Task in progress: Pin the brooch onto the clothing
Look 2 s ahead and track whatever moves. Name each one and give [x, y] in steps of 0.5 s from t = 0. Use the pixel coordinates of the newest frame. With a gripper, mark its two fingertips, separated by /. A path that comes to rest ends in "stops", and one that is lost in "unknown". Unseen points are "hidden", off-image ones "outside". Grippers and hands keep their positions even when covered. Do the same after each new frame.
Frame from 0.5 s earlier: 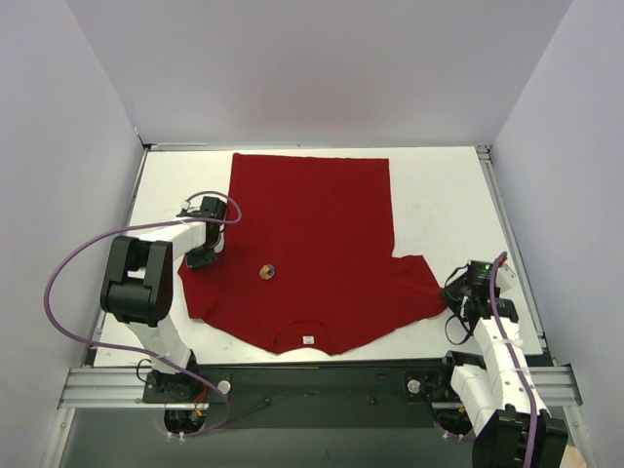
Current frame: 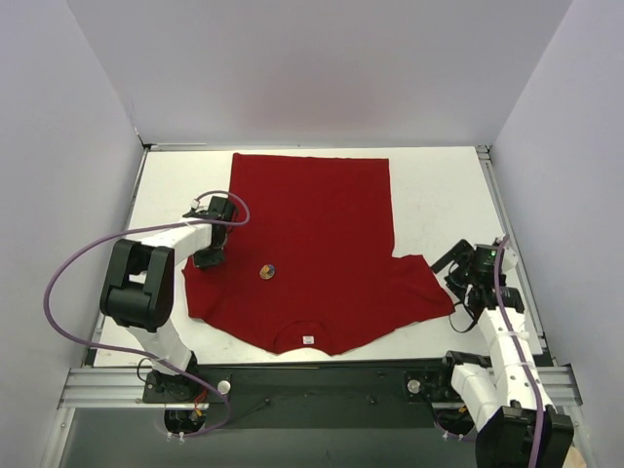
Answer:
left gripper: [198, 267]/[216, 264] [231, 224]/[241, 251] [248, 213]/[267, 239] [243, 213]/[271, 231] [239, 213]/[267, 228]
right gripper: [432, 269]/[451, 290] [377, 278]/[396, 283] [348, 278]/[369, 279] [347, 271]/[369, 272] [349, 268]/[371, 269]

